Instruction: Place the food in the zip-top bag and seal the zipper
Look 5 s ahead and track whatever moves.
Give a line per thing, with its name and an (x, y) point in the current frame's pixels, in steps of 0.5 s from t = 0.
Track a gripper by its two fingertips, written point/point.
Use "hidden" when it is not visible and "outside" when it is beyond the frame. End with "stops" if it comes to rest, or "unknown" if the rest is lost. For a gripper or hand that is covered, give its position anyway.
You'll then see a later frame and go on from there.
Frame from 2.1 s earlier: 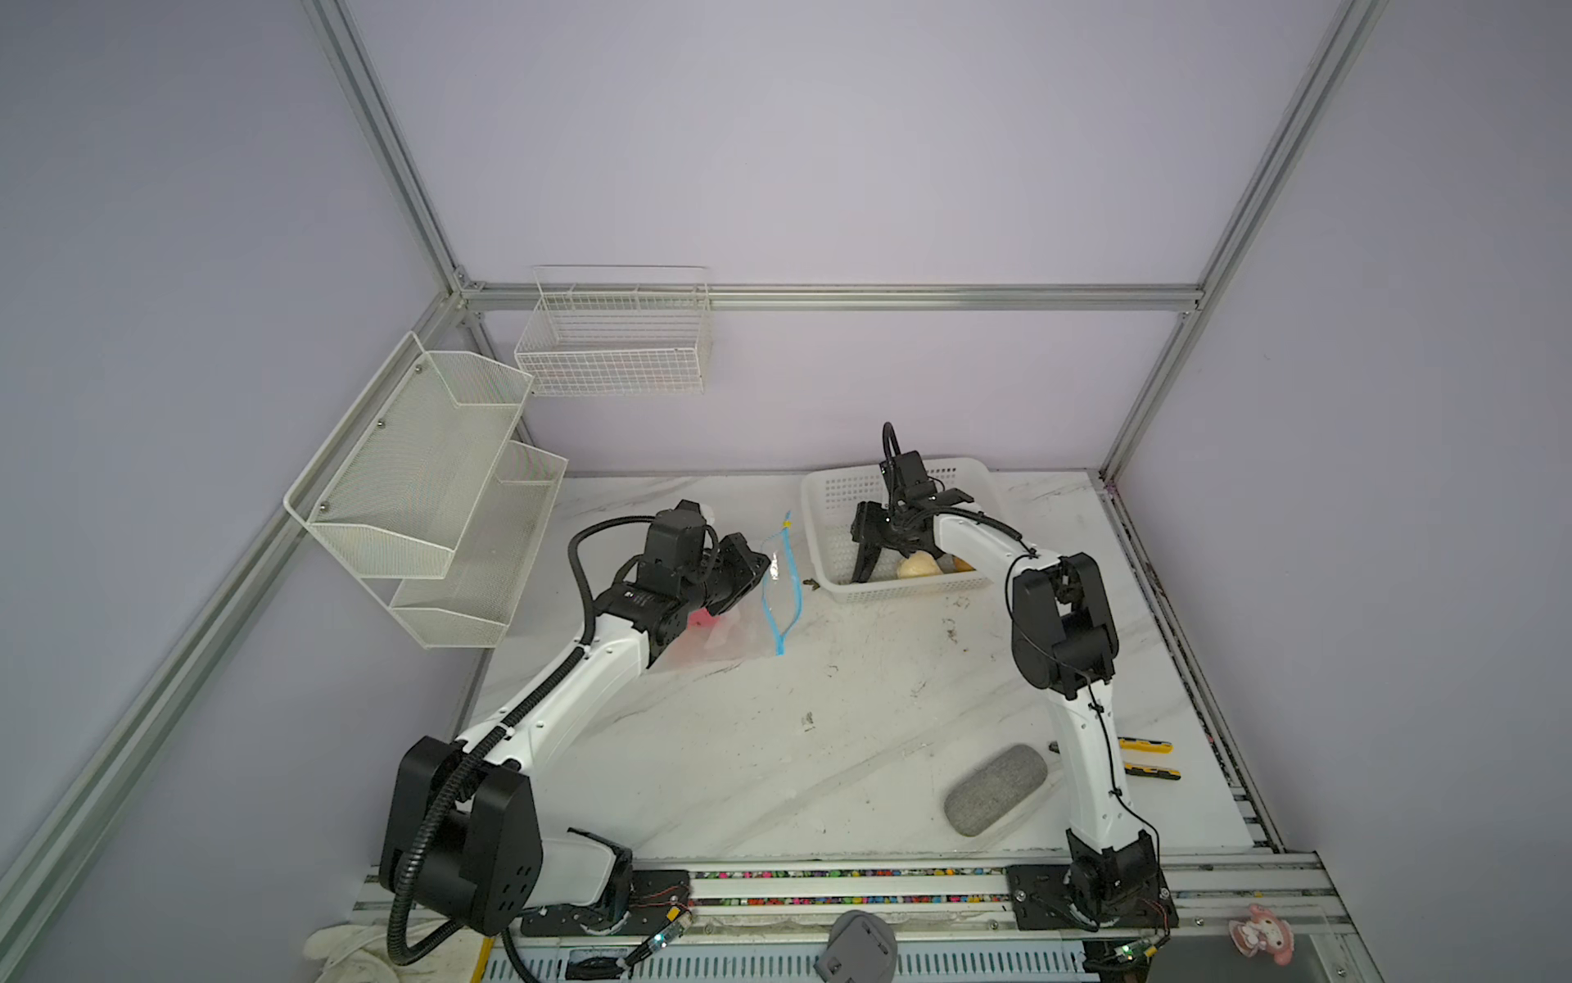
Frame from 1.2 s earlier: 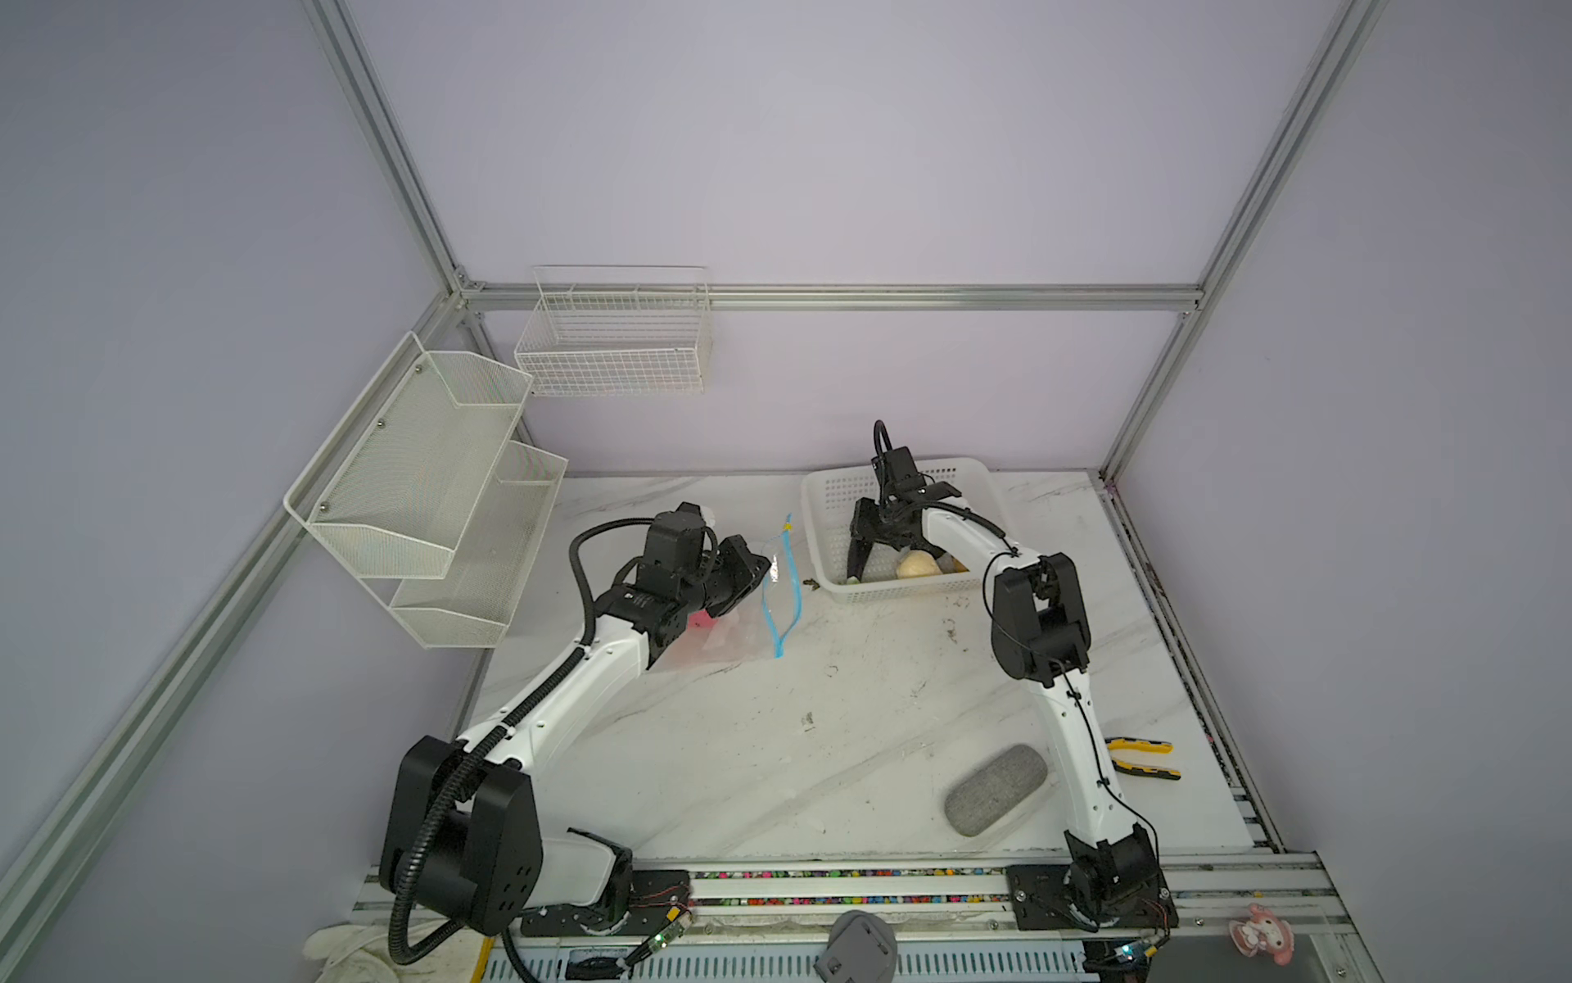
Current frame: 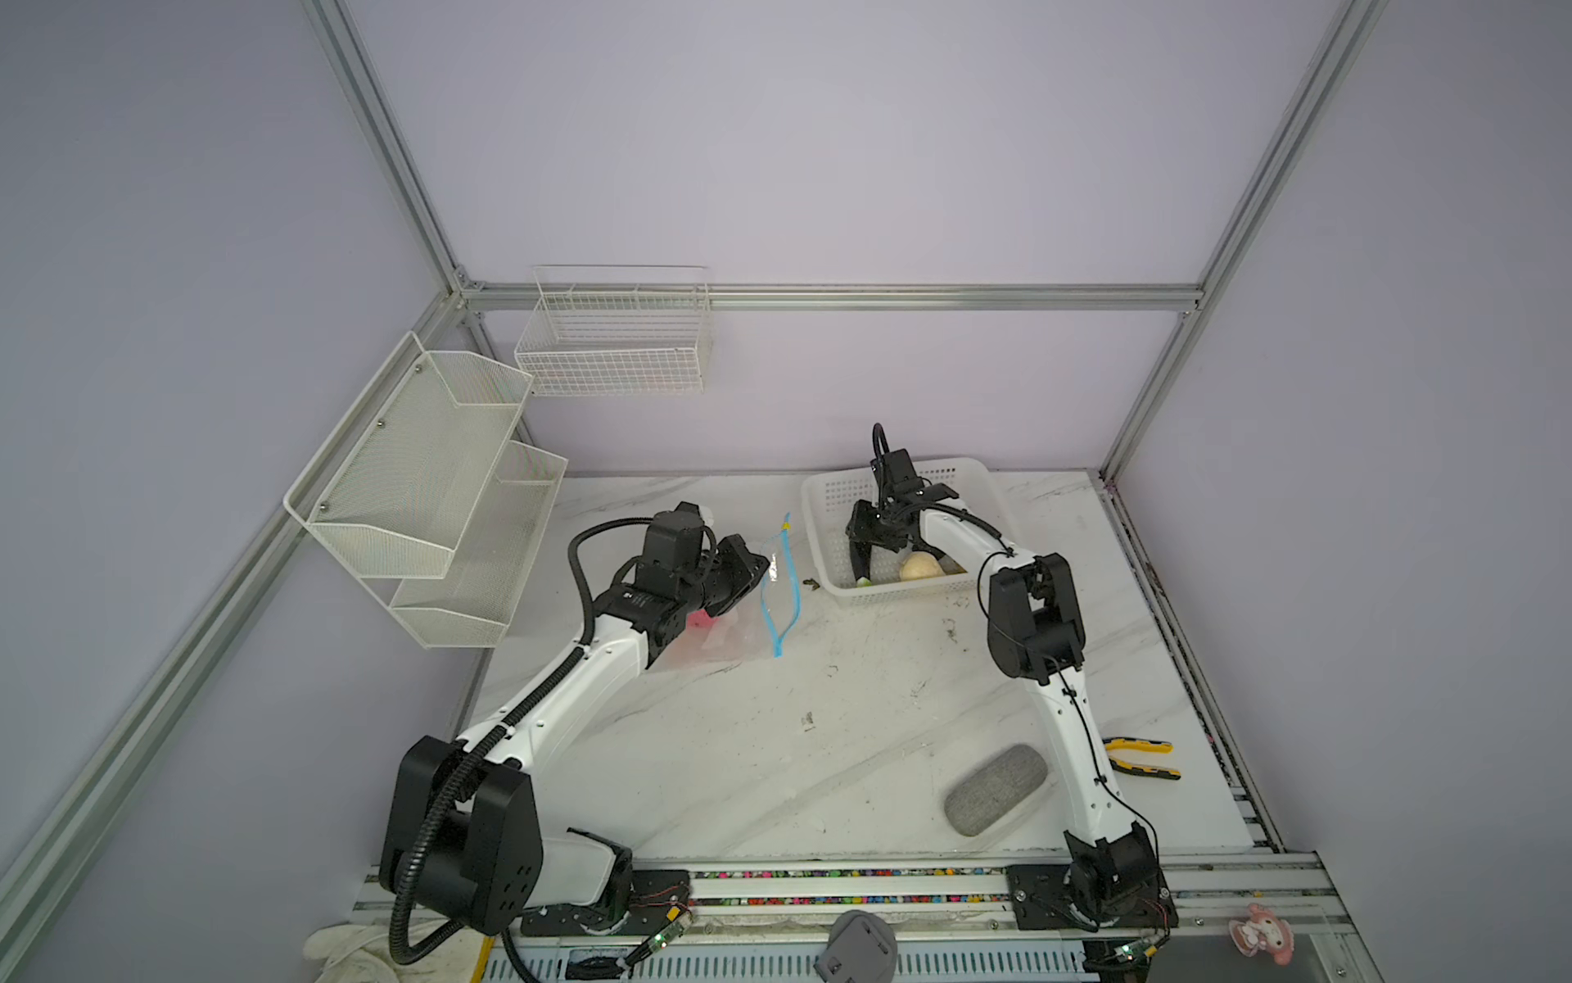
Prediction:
dark eggplant with green stem: (860, 550) (860, 550) (869, 530) (850, 534) (825, 539) (803, 554) (788, 570) (777, 584) (769, 596) (761, 607) (709, 625)
robot's right gripper: (846, 531)/(868, 536) (845, 530)/(865, 535) (861, 487)/(879, 496) (862, 484)/(876, 497) (848, 486)/(861, 500) (827, 505)/(841, 519) (810, 518)/(824, 531) (799, 528)/(813, 541) (785, 542)/(799, 554) stops

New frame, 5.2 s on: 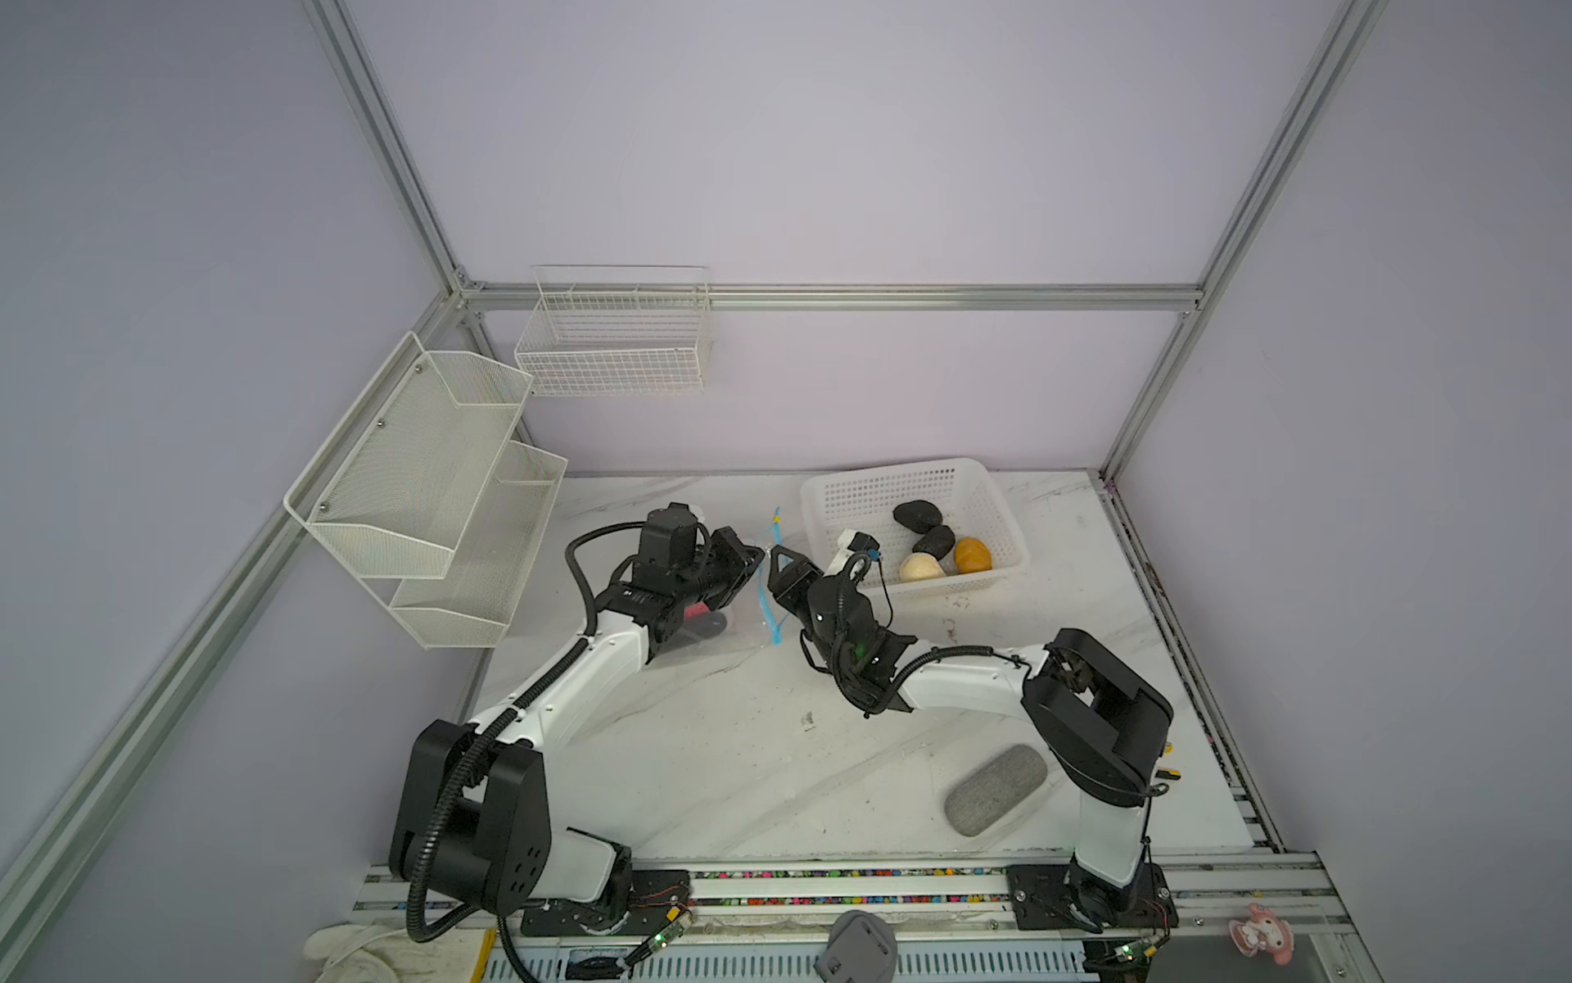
pale yellow pear: (921, 568) (921, 568) (921, 568) (921, 568) (921, 568) (921, 568) (920, 568) (913, 568) (898, 569) (885, 562) (875, 555)
robot's right gripper: (775, 548)/(793, 563) (776, 546)/(794, 561) (788, 521)/(812, 532) (835, 499)/(864, 502) (890, 523)/(922, 521) (894, 547)/(936, 542) (901, 561)/(949, 556) (899, 574)/(945, 569) (884, 573)/(923, 568) (860, 551)/(896, 548) (846, 544)/(885, 543)

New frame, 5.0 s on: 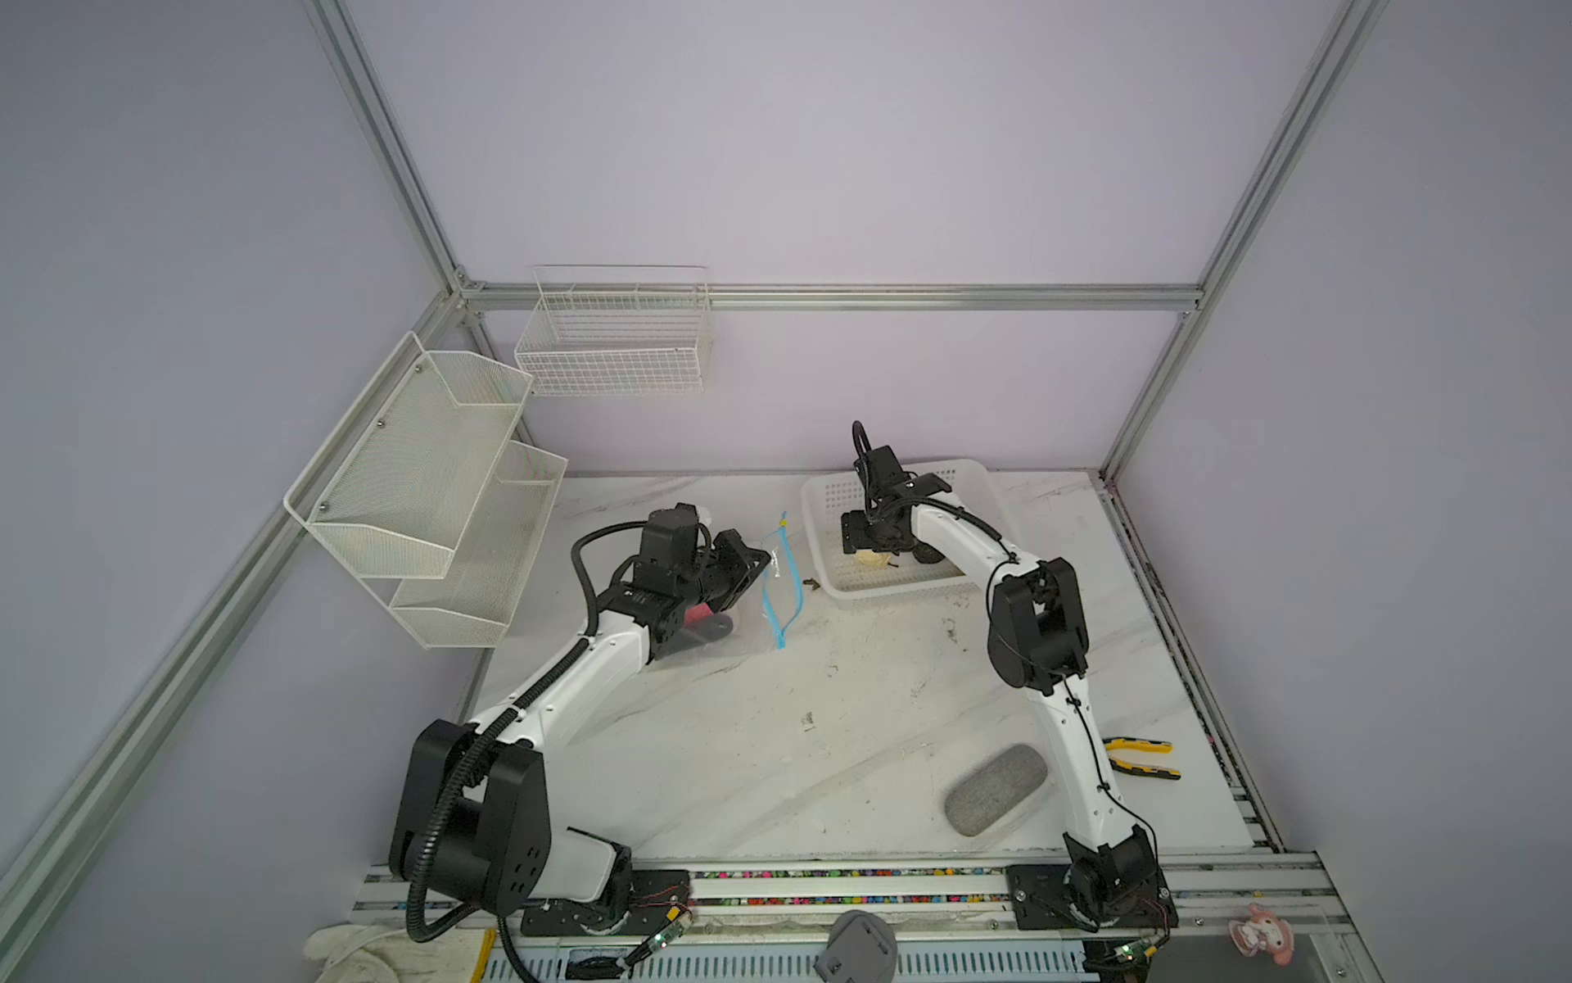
pale yellow pear: (875, 555) (869, 565) (869, 571) (875, 573) (877, 573) (877, 553) (865, 548) (849, 542) (811, 551) (799, 565) (790, 578)
robot's right gripper: (846, 544)/(885, 543) (844, 554)/(884, 553) (843, 561)/(887, 558) (841, 573)/(881, 552) (847, 577)/(876, 557) (847, 550)/(881, 543) (846, 520)/(876, 532) (837, 514)/(859, 534) (798, 526)/(818, 548) (789, 541)/(808, 563) (779, 558)/(798, 578)

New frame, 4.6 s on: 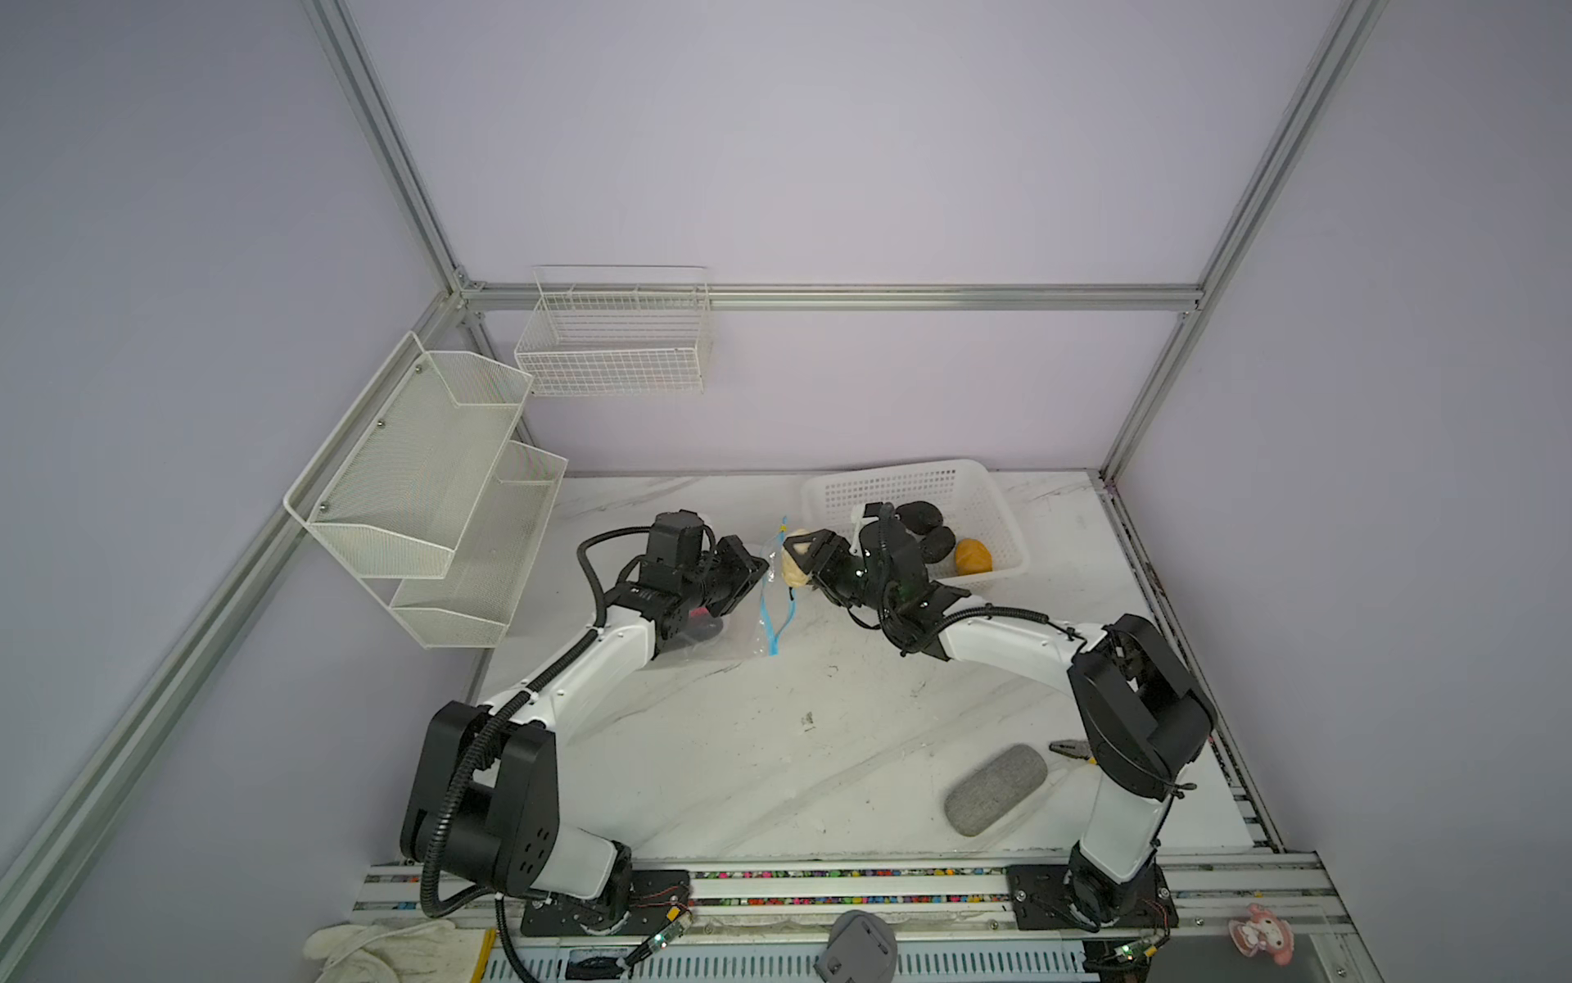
pale yellow pear: (798, 568) (789, 580) (787, 591) (782, 593) (776, 590) (746, 616) (734, 627) (734, 624) (734, 627) (730, 636) (727, 640)
robot's right gripper: (786, 543)/(805, 565) (778, 558)/(798, 579) (773, 572)/(793, 592) (765, 565)/(788, 582) (757, 574)/(784, 592) (753, 574)/(785, 593) (752, 575)/(783, 593) (778, 541)/(812, 556) (875, 491)/(915, 502) (910, 495)/(950, 501) (901, 501)/(942, 507)

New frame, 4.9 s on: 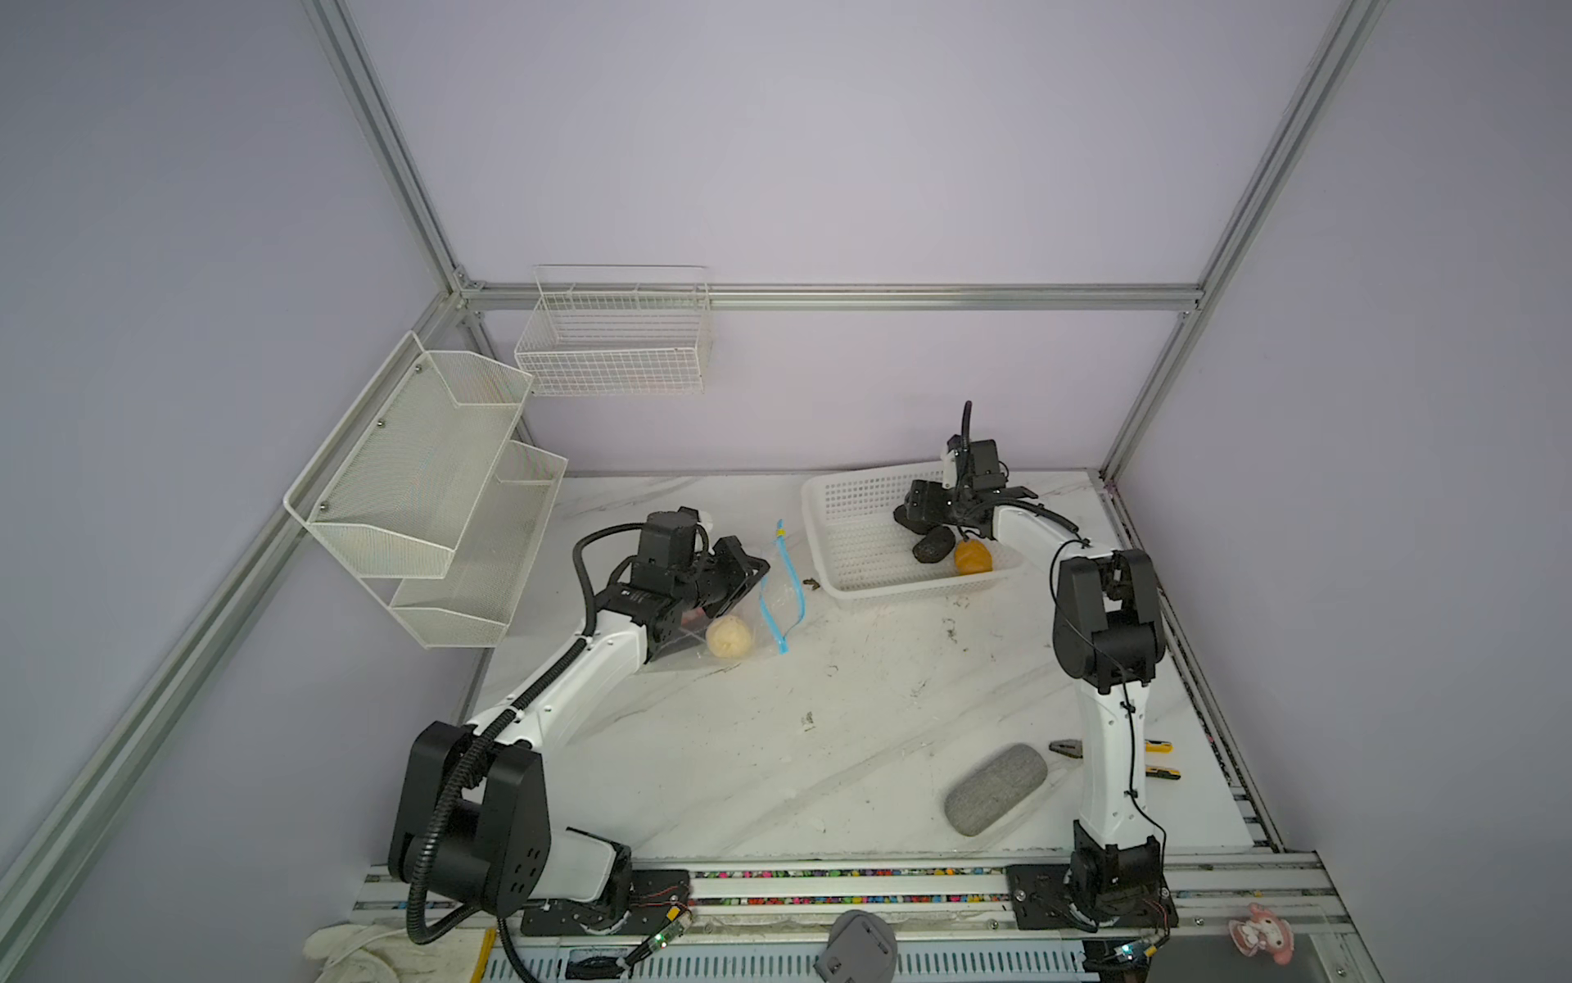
dark avocado-like food: (919, 516) (911, 516) (901, 516) (894, 521) stops
dark avocado-like food: (933, 543) (931, 548) (924, 553) (912, 558) (901, 563) stops
robot's right gripper: (905, 500)/(947, 506) (897, 513)/(936, 518) (889, 522)/(926, 525) (872, 541)/(911, 539) (873, 553)/(914, 546) (874, 514)/(914, 497) (876, 524)/(916, 508) (872, 530)/(905, 518) stops

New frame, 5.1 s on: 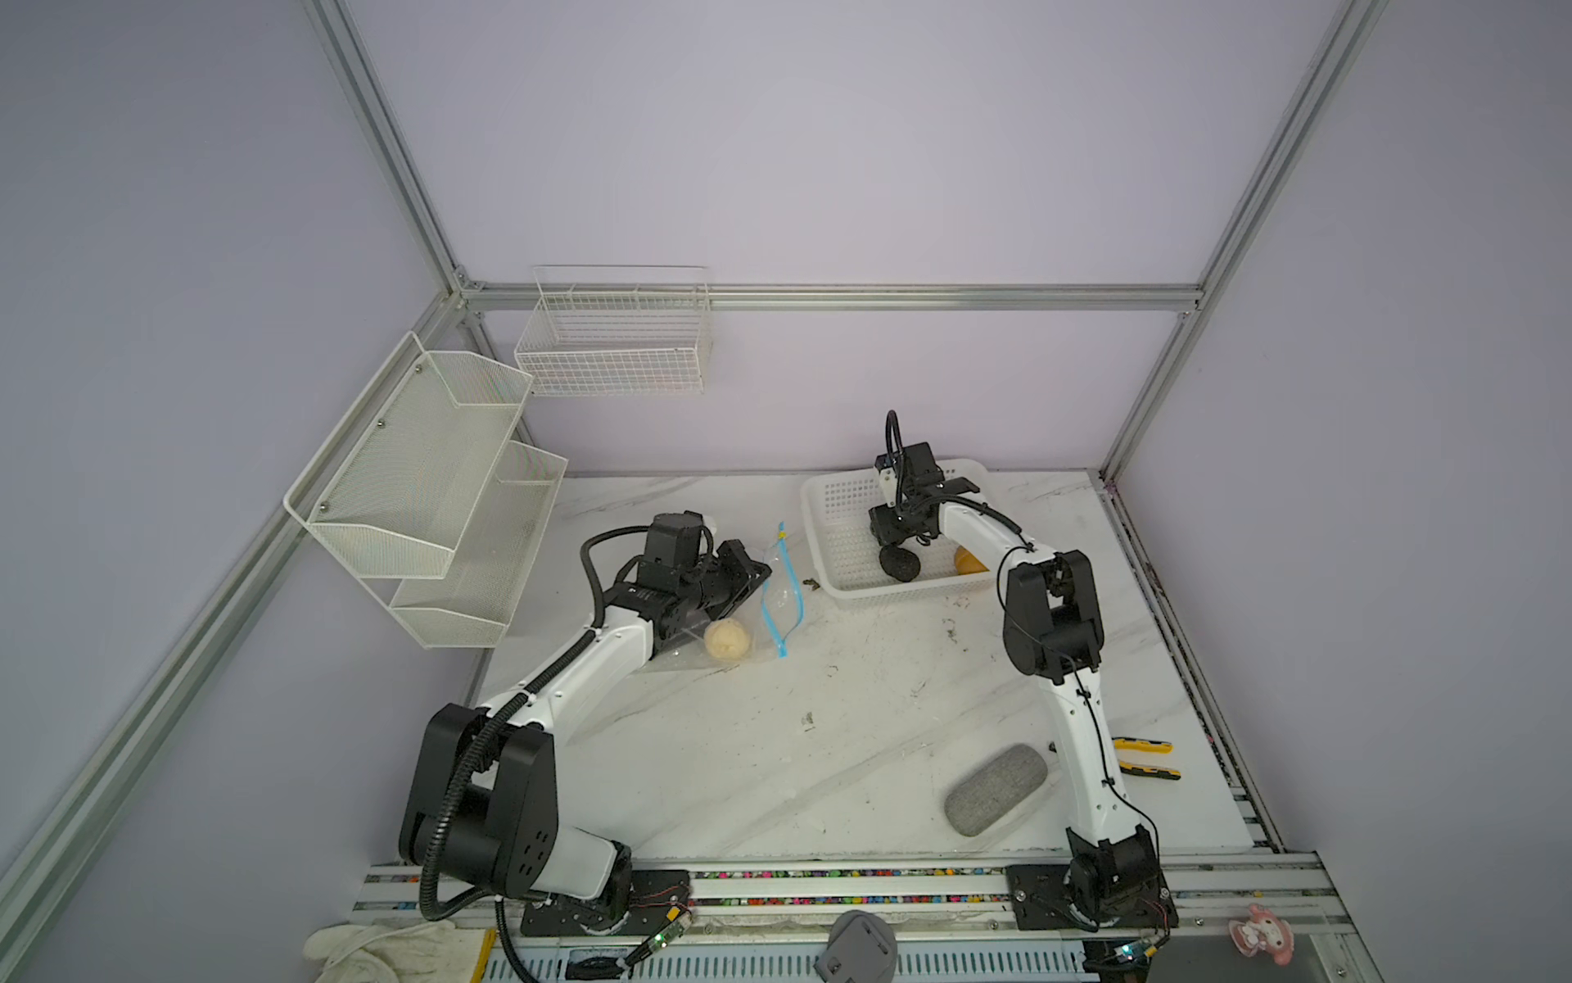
dark avocado-like food: (884, 526) (889, 521) (863, 541) (837, 560) (811, 580) (791, 585) (777, 583) (780, 573) stops
robot's right gripper: (874, 529)/(900, 521) (876, 527)/(903, 519) (866, 517)/(892, 510) (816, 558)/(838, 551) (805, 590)/(826, 582) (770, 596)/(790, 587) (762, 580)/(783, 573) (763, 569)/(787, 566) stops

